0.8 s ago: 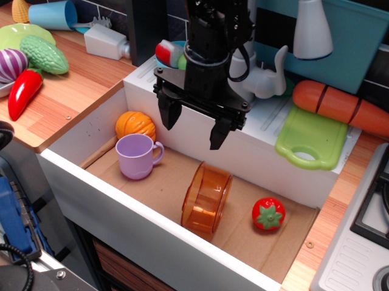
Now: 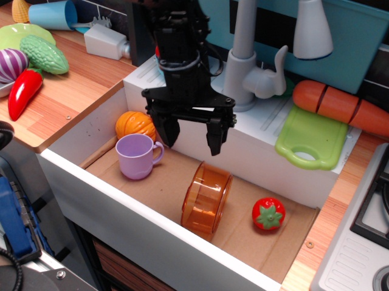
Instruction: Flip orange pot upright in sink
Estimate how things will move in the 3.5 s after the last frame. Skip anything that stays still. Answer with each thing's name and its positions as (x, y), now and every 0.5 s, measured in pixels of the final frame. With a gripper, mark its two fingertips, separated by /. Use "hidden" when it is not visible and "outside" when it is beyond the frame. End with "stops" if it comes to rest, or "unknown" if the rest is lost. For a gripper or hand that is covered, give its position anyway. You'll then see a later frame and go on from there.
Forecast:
translucent orange pot: (207, 200) (207, 200) (212, 199) (219, 198) (225, 197) (220, 195) (196, 193) (187, 202)
black robot gripper: (170, 147)/(215, 155) (176, 164)/(219, 168) (191, 172)/(227, 175) (208, 178)/(236, 179) (225, 184)/(244, 184) (226, 187)/(242, 188) (209, 192)/(225, 198) (193, 194)/(229, 211)

